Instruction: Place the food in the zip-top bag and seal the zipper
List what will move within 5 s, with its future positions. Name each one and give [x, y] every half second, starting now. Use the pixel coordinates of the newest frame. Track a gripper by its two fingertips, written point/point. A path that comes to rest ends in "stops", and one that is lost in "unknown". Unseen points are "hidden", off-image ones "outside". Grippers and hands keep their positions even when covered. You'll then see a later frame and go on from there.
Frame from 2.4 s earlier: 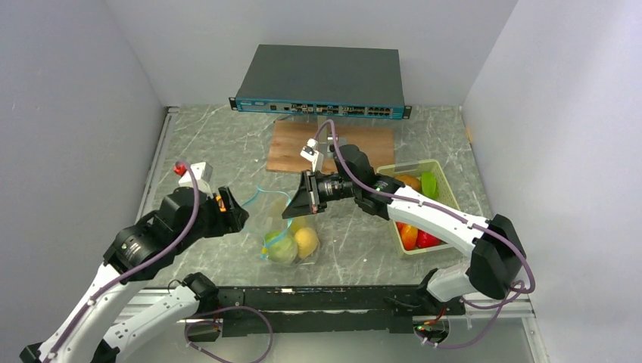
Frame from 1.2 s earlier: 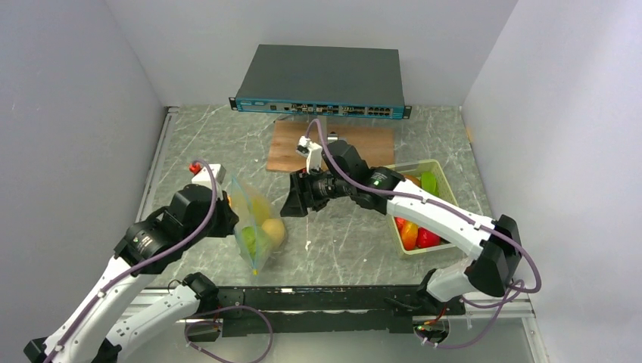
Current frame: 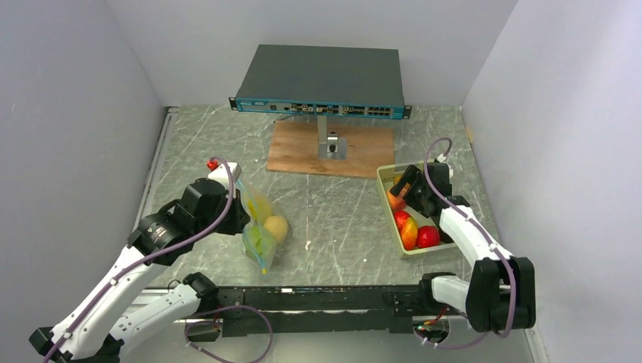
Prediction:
clear zip-top bag with blue zipper: [261, 228] [263, 227] [265, 226] [265, 226] [267, 225] stops
orange-pink peach: [397, 200] [397, 199] [398, 187] [355, 182] [301, 209] [282, 204] [263, 200] [275, 204] [280, 212] [279, 217] [276, 218]
robot's right gripper: [392, 190]/[413, 205] [390, 194]/[404, 205] [393, 182]/[409, 192] [346, 184]/[363, 183] [294, 217]/[310, 208] [270, 211]/[285, 195] [257, 212]/[273, 195] [266, 214]/[285, 195] [263, 212]/[285, 191] [270, 208]/[292, 186] [315, 178]/[347, 165]

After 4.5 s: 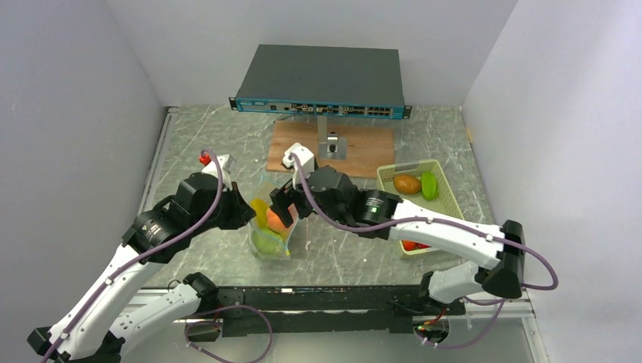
red-orange mango: [409, 235] [409, 235] [409, 235] [409, 235] [403, 225] [389, 203] [376, 181] [294, 209] [267, 220] [271, 226] [276, 232]
robot's right gripper: [271, 206]/[295, 184] [322, 176]/[354, 165] [389, 188]/[418, 198] [398, 217]/[420, 231] [404, 225]/[418, 235] [408, 217]/[420, 226] [392, 175]/[404, 179] [294, 210]/[300, 198] [265, 225]/[271, 211] [270, 233]/[279, 220] [272, 235]/[288, 216]

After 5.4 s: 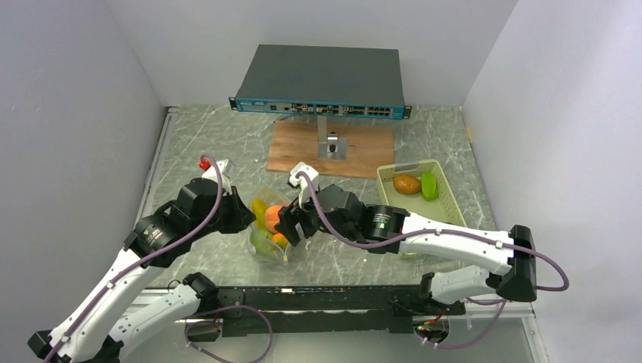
small red apple: hidden hidden [403, 221] [403, 221] [402, 217] [400, 199] [348, 191] [283, 207] [260, 209] [266, 230] [262, 229]
robot's right gripper: [276, 226]/[294, 206] [328, 174]/[359, 167] [395, 188]/[419, 204] [396, 206]/[414, 225] [394, 211]/[407, 226] [393, 197]/[407, 211] [352, 182]/[370, 187] [266, 221]/[283, 202] [255, 210]/[275, 191] [250, 215]/[277, 190] [263, 259]/[282, 225]

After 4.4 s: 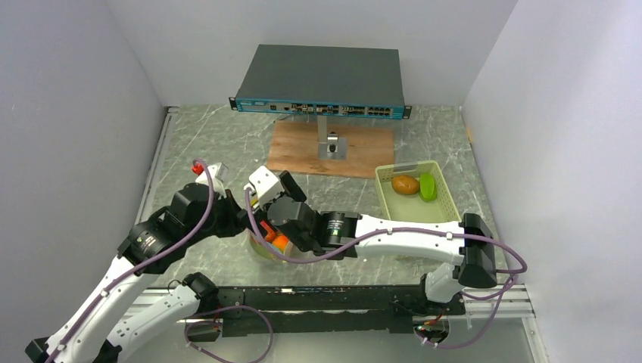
clear zip-top bag with blue zipper: [271, 225] [270, 225] [270, 226] [268, 228] [266, 229] [263, 228] [266, 229] [268, 231] [268, 230] [262, 226] [258, 223]
orange-pink peach: hidden [277, 217] [277, 218] [275, 221] [272, 222] [264, 220] [264, 220] [265, 220] [265, 218] [260, 213] [254, 210]
red-orange mango: [280, 240] [278, 239] [276, 241] [273, 244] [271, 245] [272, 237] [277, 238] [280, 241] [279, 239] [274, 230] [270, 225]
small red apple: [267, 230] [263, 229] [259, 228] [255, 227] [252, 227] [247, 231] [248, 232] hidden hidden hidden hidden
green cabbage: [265, 244] [264, 243] [263, 243] [260, 245] [259, 247] [267, 253] [273, 256] [275, 257] [276, 256] [277, 248] [277, 243]
yellow starfruit: [259, 211] [257, 211] [256, 211] [254, 213] [253, 214] hidden hidden hidden hidden [249, 247] [247, 248]
robot's left gripper: [252, 219]/[252, 219] [250, 218]/[250, 218] [243, 217]/[243, 217] [242, 218]/[242, 218] [240, 217]/[240, 217] [236, 214]/[238, 213] [222, 204]/[239, 209] [266, 211]/[273, 226] [270, 230]/[271, 232] [267, 221]/[267, 221] [267, 219]/[267, 219]
robot's right gripper: [251, 213]/[277, 188] [264, 246]/[285, 215] [276, 280]/[297, 249] [271, 280]/[288, 252] [271, 248]/[272, 247] [276, 221]/[277, 220] [275, 225]/[276, 224] [277, 227]/[278, 226] [279, 228]/[279, 227] [275, 234]/[284, 218] [288, 231]/[297, 209]

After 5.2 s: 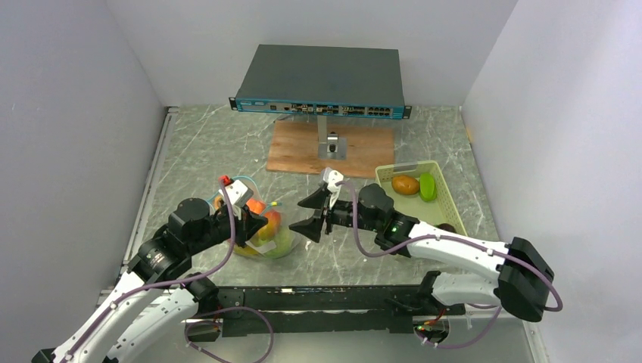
clear zip-top bag with blue zipper: [258, 223] [258, 223] [258, 223] [259, 228] [262, 235] [265, 238] [265, 238] [266, 237] [274, 235] [286, 234] [297, 234]
orange-pink peach: [254, 210] [254, 210] [255, 211] [256, 215] [256, 223] [258, 227] [261, 229] [262, 229] [268, 228] [276, 227] [288, 227]
red-orange mango: [269, 225] [271, 226] [271, 228] [269, 232] [269, 234] [272, 237] [273, 237] [275, 236] [284, 232] [297, 228] [310, 226]
small red apple: hidden hidden hidden [238, 232] [238, 232] [241, 233] [241, 234] [242, 234] [249, 239] [259, 242] [270, 242]
green cabbage: [277, 243] [278, 243] [277, 245] [274, 251] [278, 251] [282, 254] [282, 254] [283, 251] [292, 246] [304, 243] [314, 243]
yellow starfruit: [247, 248] [247, 248] [246, 248] [242, 250] [245, 251] [248, 253] [248, 253] [249, 253] [260, 254] [273, 254] [285, 254]
robot's left gripper: [267, 220]/[267, 220] [270, 221]/[270, 221] [270, 222]/[270, 222] [260, 208]/[271, 216] [277, 193]/[289, 210] [282, 205]/[289, 219] [283, 210]/[285, 213] [284, 212]/[284, 212] [280, 214]/[280, 214] [274, 214]/[274, 214] [265, 218]/[265, 218]
robot's right gripper: [289, 227]/[296, 206] [279, 223]/[281, 208] [271, 215]/[271, 214] [274, 218]/[274, 217] [277, 219]/[277, 219] [278, 221]/[278, 221] [278, 222]/[278, 222] [279, 221]/[279, 221] [296, 215]/[297, 215] [323, 207]/[323, 207] [340, 208]/[340, 207]

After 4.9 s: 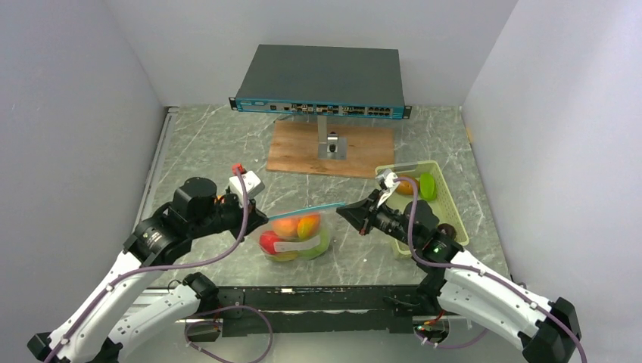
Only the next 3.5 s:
clear zip-top bag with blue zipper: [297, 234] [300, 233] [306, 223] [312, 212] [317, 206] [323, 210] [317, 213] [317, 213]
orange-pink peach: [287, 227] [293, 226] [300, 216] [307, 207] [316, 199] [322, 203] [312, 206] [312, 206]
red-orange mango: [309, 226] [315, 226] [322, 220] [329, 214] [337, 211] [340, 218] [331, 219] [331, 219]
small red apple: [270, 242] [275, 242] [280, 230] [286, 219] [292, 207] [295, 209] [286, 215] [286, 215]
yellow starfruit: [284, 254] [288, 255] [287, 246] [287, 238] [288, 228] [291, 229] [287, 235] [287, 235]
robot's left gripper: [266, 218]/[266, 218] [255, 224]/[255, 224] [247, 224]/[252, 230] [216, 197]/[245, 210] [208, 204]/[236, 214] [204, 204]/[230, 214] [191, 193]/[215, 205] [125, 179]/[151, 206]
robot's right gripper: [338, 208]/[338, 208] [345, 210]/[345, 210] [344, 212]/[344, 211] [351, 200]/[352, 199] [368, 208]/[369, 208] [372, 218]/[376, 219] [364, 188]/[392, 186] [417, 145]/[453, 142]

